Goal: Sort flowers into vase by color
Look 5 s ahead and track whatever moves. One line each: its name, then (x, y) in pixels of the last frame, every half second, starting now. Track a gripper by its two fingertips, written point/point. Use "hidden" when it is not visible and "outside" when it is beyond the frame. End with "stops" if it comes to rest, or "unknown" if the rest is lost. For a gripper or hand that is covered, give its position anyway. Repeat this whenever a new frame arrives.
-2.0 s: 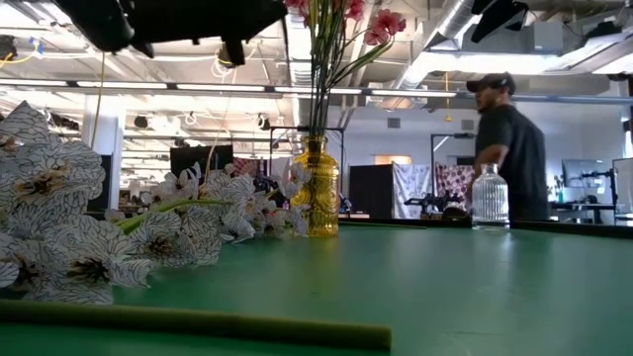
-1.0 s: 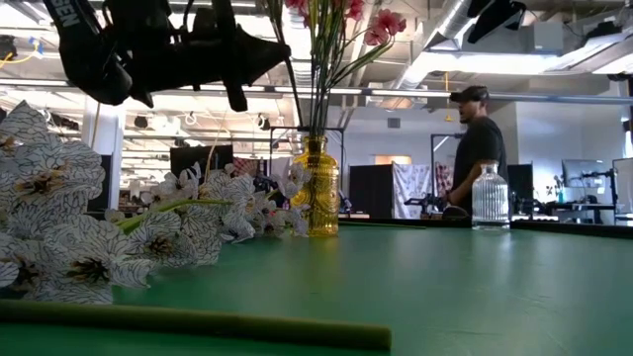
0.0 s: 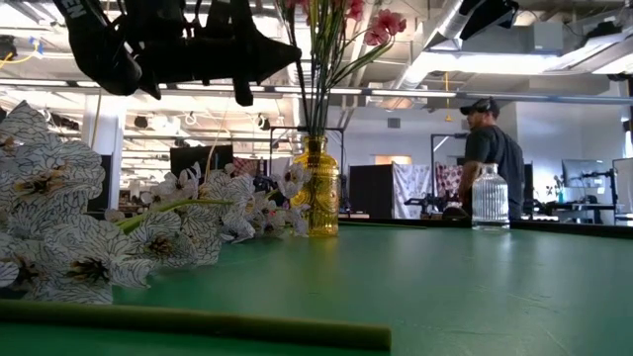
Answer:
pink flower sprig: (294, 25) (301, 41) (309, 60) (310, 76) (304, 82) (296, 87) (294, 91) (292, 94) (290, 97) stops
robot's left gripper: (301, 52)/(301, 52) (309, 72)/(309, 72) (317, 87)/(317, 87) (316, 107)/(316, 107) (313, 118)/(313, 117) (307, 119)/(303, 109) (262, 138)/(256, 126) (213, 158)/(208, 153) (187, 189)/(173, 194) (186, 212)/(169, 216) (186, 214)/(169, 217)

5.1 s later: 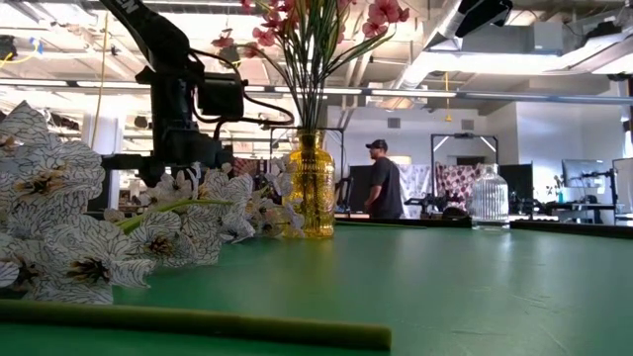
robot's left gripper: (186, 215)/(170, 217) (174, 217)/(174, 217) (166, 174)/(166, 174) (180, 131)/(180, 131) (166, 199)/(153, 203) (167, 221)/(147, 226) (182, 203)/(165, 208) (188, 205)/(172, 209) (173, 221)/(155, 226) (144, 215)/(124, 216) (160, 214)/(141, 217)

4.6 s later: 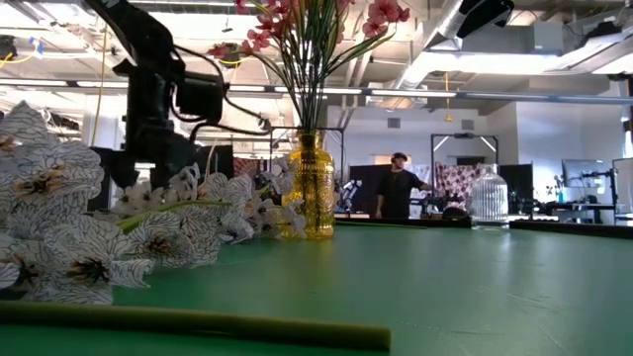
white flower sprig: (164, 199) (176, 197) (188, 195) (208, 172) (227, 87) (255, 39) (287, 25) (319, 11) (334, 5) (339, 5) (383, 10)
robot's left gripper: (153, 211)/(133, 213) (156, 219)/(138, 221) (132, 228)/(129, 228) (170, 168)/(170, 168) (181, 99)/(181, 99) (253, 18)/(254, 18) outside (365, 16)/(365, 16) (365, 18)/(365, 18) (366, 16)/(366, 16) (338, 34)/(344, 22)
robot's right gripper: (460, 15)/(459, 39) (460, 14)/(459, 39) (460, 14)/(459, 39) (460, 14)/(459, 39) (449, 19)/(451, 39) (439, 14)/(446, 30) outside (369, 17)/(370, 33) (361, 16)/(361, 30) (362, 25)/(362, 26) (398, 36)/(398, 36)

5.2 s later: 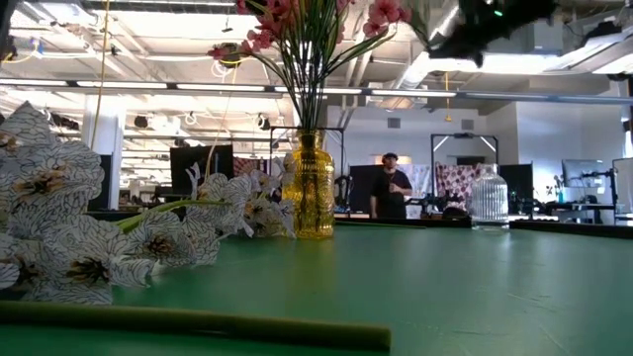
white flower sprig: (411, 14) (428, 41) (445, 68) (453, 88) (447, 99) (444, 107) (442, 113) (442, 118) stops
robot's left gripper: (310, 37)/(315, 25) (274, 64)/(277, 54) (262, 78)/(266, 67) stops
robot's right gripper: (425, 53)/(425, 53) (462, 93)/(462, 94) (470, 106)/(471, 107) (470, 121)/(470, 122) (467, 131)/(468, 131) (472, 143)/(472, 144) (473, 146)/(474, 146) (474, 152)/(475, 152) (475, 154)/(477, 154) (477, 151)/(479, 151) (480, 148)/(487, 150)

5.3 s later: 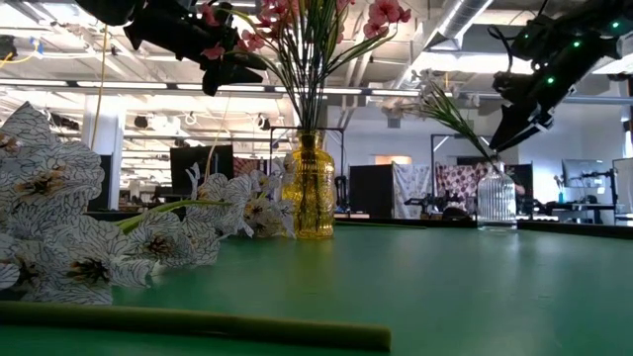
white flower sprig: (446, 117) (446, 117) (450, 117) (454, 117) (463, 114) (478, 110) (489, 114) (491, 125) (485, 130) (487, 132) (489, 133)
robot's left gripper: (262, 78)/(266, 67) (262, 78)/(265, 67) (262, 78)/(265, 68) (262, 78)/(265, 68) (262, 78)/(265, 68) (262, 78)/(265, 68) (261, 79)/(265, 70) (261, 79)/(265, 69) (260, 82)/(264, 72) (236, 116)/(238, 107) (212, 138)/(202, 133)
robot's right gripper: (485, 145)/(493, 148) (472, 128)/(480, 128) (455, 133)/(466, 131) (463, 129)/(466, 129) (474, 113)/(475, 113) (485, 114)/(486, 115) (496, 127)/(497, 128) (492, 131)/(501, 134) (496, 117)/(513, 123) (485, 71)/(495, 88) (483, 32)/(480, 63)

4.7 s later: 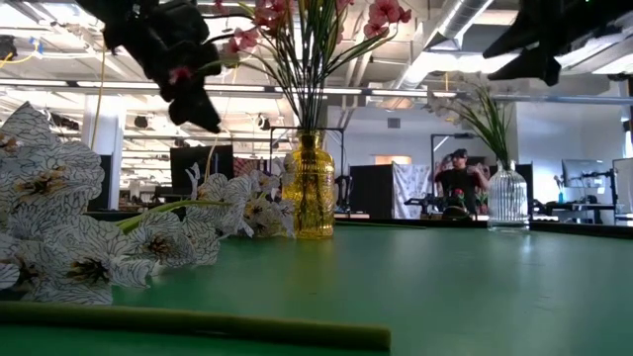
pink flower sprig: (278, 100) (280, 102) (285, 103) (289, 102) (293, 102) (296, 105) (294, 103) (295, 100) stops
white flower sprig: (255, 203) (255, 203) (255, 203) (254, 203) (253, 204) (252, 204) (258, 203) (241, 171) (231, 123) (229, 79) hidden
robot's left gripper: (218, 130)/(218, 121) (226, 154)/(214, 157) (250, 200)/(237, 206) (253, 204)/(238, 208) (247, 200)/(231, 203) (240, 219)/(222, 221) (214, 214)/(213, 214) (203, 159)/(203, 159) (182, 105)/(182, 105) (209, 72)/(209, 72) outside
robot's right gripper: (480, 56)/(485, 78) (494, 18)/(486, 55) (504, 25)/(495, 65) (506, 29)/(497, 69) (505, 30)/(497, 70) (506, 18)/(495, 61) (511, 9)/(496, 57) outside/(475, 47) outside/(465, 35) outside/(464, 35) outside

